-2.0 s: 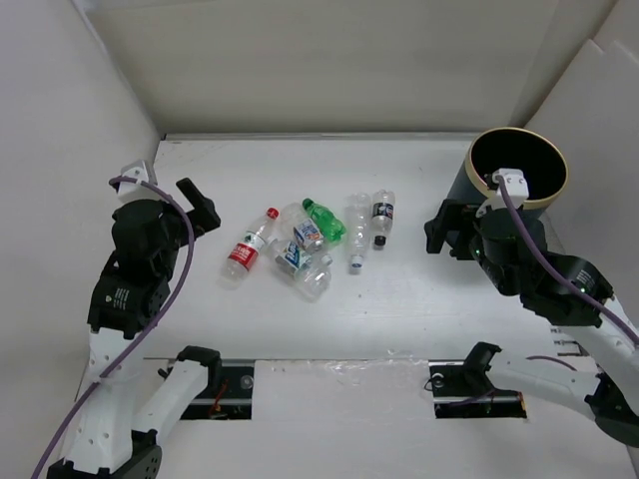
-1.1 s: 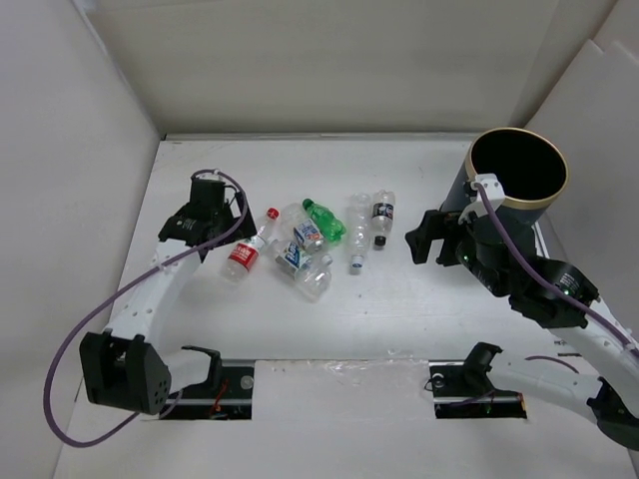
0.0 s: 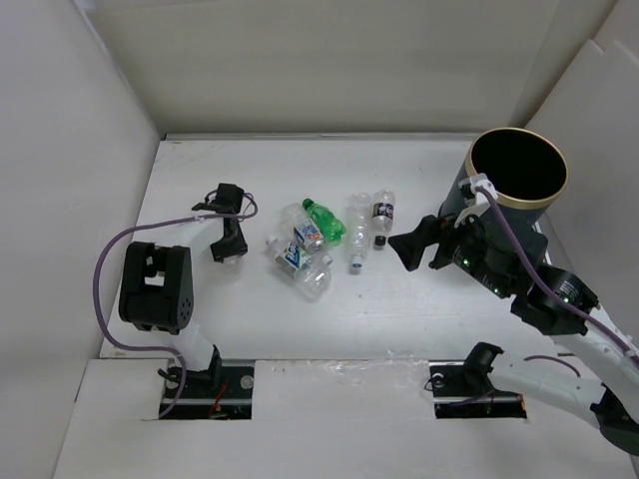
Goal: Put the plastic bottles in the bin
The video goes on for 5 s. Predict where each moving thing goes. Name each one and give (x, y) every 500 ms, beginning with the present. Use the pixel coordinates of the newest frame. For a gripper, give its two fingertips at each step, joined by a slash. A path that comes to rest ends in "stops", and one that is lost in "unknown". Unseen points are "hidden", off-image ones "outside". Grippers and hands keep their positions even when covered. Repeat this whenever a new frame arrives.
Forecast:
clear bottle with red label and cap: (232, 235) (228, 176) (276, 170) (279, 175) (295, 165) (394, 103) (506, 124) (499, 162) hidden hidden hidden
robot's left gripper: (226, 259)/(235, 256) (235, 203)/(249, 200) (284, 204)/(292, 209) (287, 213)/(293, 221) (284, 205)/(298, 223) (270, 192)/(294, 203) (260, 205)/(287, 198) (250, 225)/(278, 210) (269, 262)/(292, 242) (273, 270)/(297, 247) (275, 262)/(286, 249)
robot's right gripper: (389, 236)/(421, 225) (356, 231)/(387, 220) (337, 209)/(352, 194) (279, 180)/(291, 169) (260, 171)/(263, 168) (388, 86)/(395, 90) (533, 101)/(542, 113) (544, 117)/(566, 151) (478, 113)/(507, 139) (439, 126)/(471, 143) (402, 141)/(434, 149)

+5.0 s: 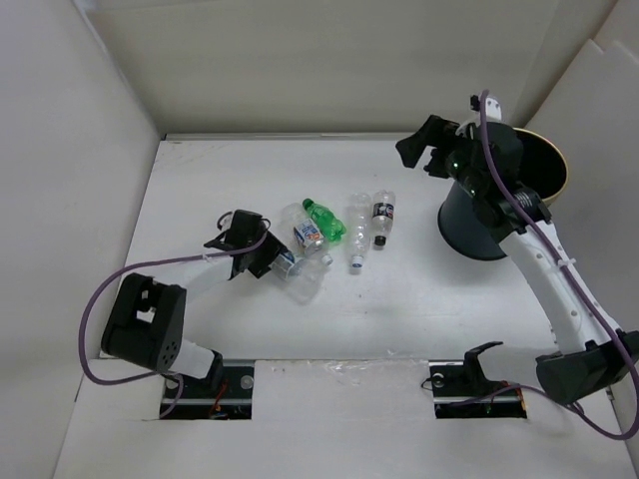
clear bottle with blue-green label: (291, 270) (271, 241) (279, 241) (274, 239) (270, 236) (280, 228) (384, 139) (514, 120) (511, 179) (509, 187) (509, 187)
robot's left gripper: (272, 263)/(284, 250) (250, 230)/(265, 219) (265, 224)/(282, 218) (259, 221)/(276, 215) (251, 213)/(281, 200) (255, 186)/(283, 170) (246, 190)/(276, 174) (273, 206)/(302, 193) (276, 219)/(305, 204) (282, 237)/(310, 218) (284, 233)/(311, 214)
robot's right gripper: (398, 144)/(430, 150) (319, 225)/(340, 203) (274, 257)/(289, 232) (266, 250)/(280, 235) (262, 247)/(276, 233) (275, 241)/(292, 231) (374, 147)/(395, 148) (501, 120)/(523, 132) (520, 133)/(552, 159) (483, 152)/(512, 172) (472, 151)/(500, 170)

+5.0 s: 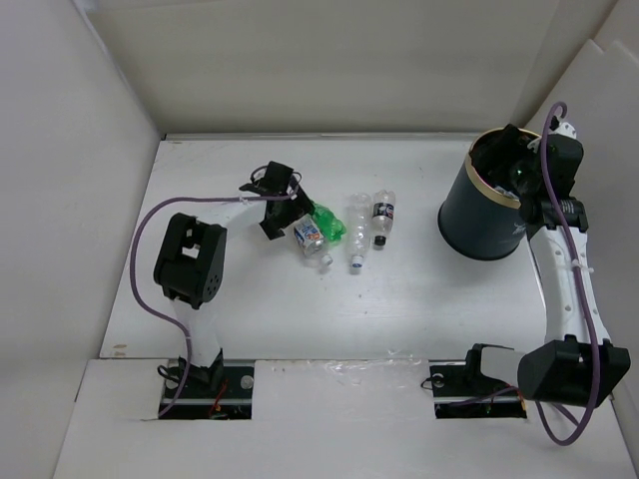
clear bottle with orange-blue label: (307, 234) (292, 236) (303, 207) (313, 194) (331, 180) (451, 142) (516, 156) (487, 184) hidden hidden (487, 186)
green bottle: (324, 221) (324, 221) (324, 221) (324, 221) (324, 221) (324, 221) (324, 221) (324, 221) (324, 221) (318, 224) (319, 200)
robot's left gripper: (284, 233)/(311, 214) (280, 230)/(291, 221) (299, 187)/(311, 182) (294, 180)/(307, 176) (285, 173)/(313, 164) (272, 167)/(304, 156) (286, 185)/(316, 176) (303, 208)/(332, 196) (305, 220)/(333, 205) (313, 216)/(324, 211) (314, 188)/(326, 185)
robot's right gripper: (472, 151)/(500, 170) (403, 165)/(431, 167) (301, 226)/(319, 209) (281, 205)/(308, 192) (278, 209)/(294, 201) (442, 128)/(461, 139) (518, 131)/(542, 158) (517, 131)/(544, 161) (455, 144)/(487, 162) (412, 166)/(445, 168) (325, 224)/(349, 212)

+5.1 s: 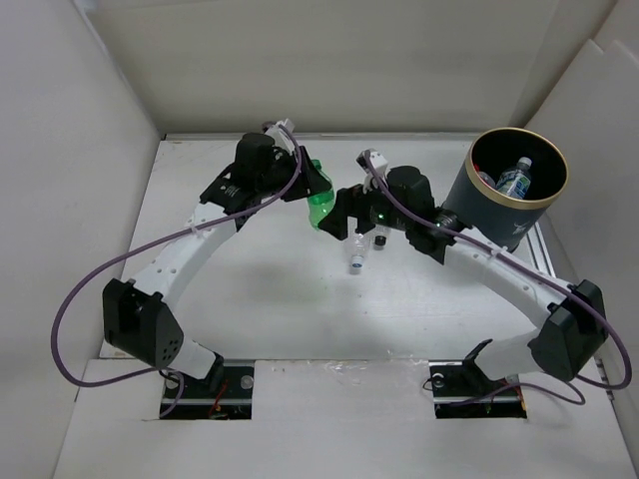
green bottle: (319, 197) (325, 203) (377, 167) (481, 126) (518, 144) (511, 153) (511, 153) (511, 153) (511, 153) (511, 153) hidden
clear unlabelled bottle: (358, 232) (358, 232) (358, 232) (358, 232) (358, 232) (358, 231) (353, 230) (333, 223) (339, 207) (363, 188) (506, 120)
robot's left gripper: (317, 188)/(328, 185) (324, 194)/(333, 191) (310, 177)/(336, 165) (304, 181)/(332, 170) (331, 195)/(364, 190) (336, 211)/(369, 208) (337, 216)/(360, 213) (323, 218)/(335, 216) (342, 186)/(353, 186) (318, 174)/(349, 172) (313, 184)/(345, 180)
robot's right gripper: (319, 224)/(343, 211) (306, 219)/(329, 213) (327, 195)/(345, 194) (475, 119)/(495, 133) (508, 139)/(537, 166) (511, 151)/(542, 176) (472, 167)/(502, 185) (391, 203)/(417, 201) (318, 237)/(337, 226) (321, 212)/(334, 209) (491, 103)/(509, 116)

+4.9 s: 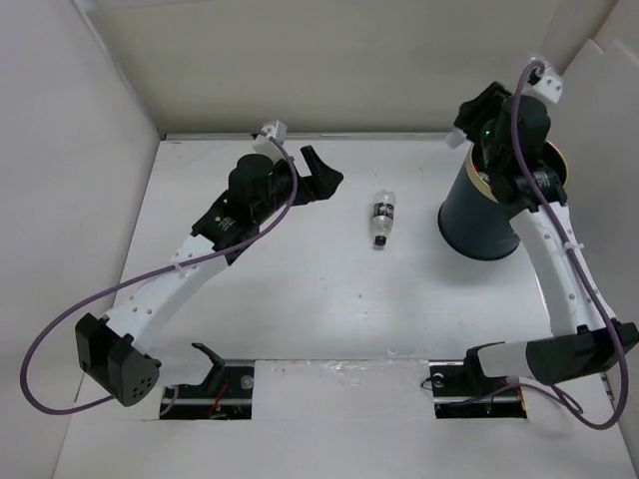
clear unlabelled bottle: (496, 112) (532, 147) (525, 161) stops
small bottle with black label and cap: (382, 218) (382, 218) (382, 218) (382, 217) (378, 219) (367, 225) (378, 225) (385, 219) (431, 195) (489, 169) (509, 158)
robot's left gripper: (308, 179)/(341, 174) (333, 203)/(364, 204) (348, 198)/(380, 199) (364, 208)/(395, 209) (375, 202)/(386, 202) (359, 218)/(376, 219) (384, 198)/(398, 203) (387, 191)/(400, 198) (320, 155)/(354, 153) (278, 180)/(314, 181) (283, 196)/(319, 200)
robot's right gripper: (463, 105)/(482, 117) (520, 140)/(543, 160) (534, 136)/(562, 168) (496, 160)/(526, 186) (461, 174)/(492, 190) (409, 220)/(432, 222) (367, 236)/(384, 229) (355, 229)/(367, 226) (427, 151)/(447, 158) (513, 133)/(532, 150) (512, 130)/(538, 154)

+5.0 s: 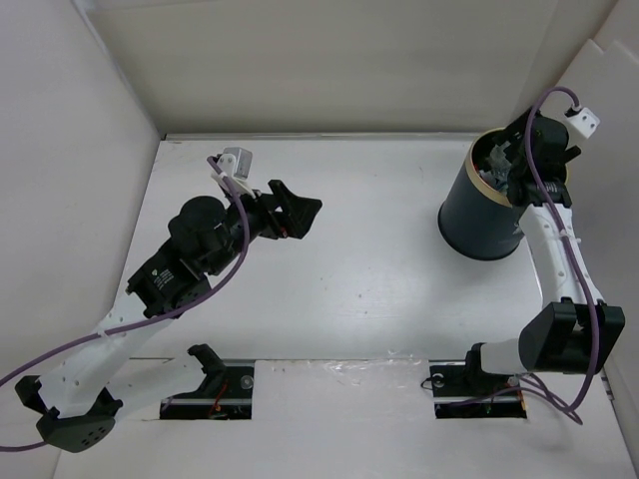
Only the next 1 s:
robot's left gripper: (283, 196)/(319, 200) (283, 199)/(320, 203) (258, 196)/(299, 193)
robot's right gripper: (512, 130)/(538, 154) (504, 129)/(533, 155) (471, 132)/(508, 152)

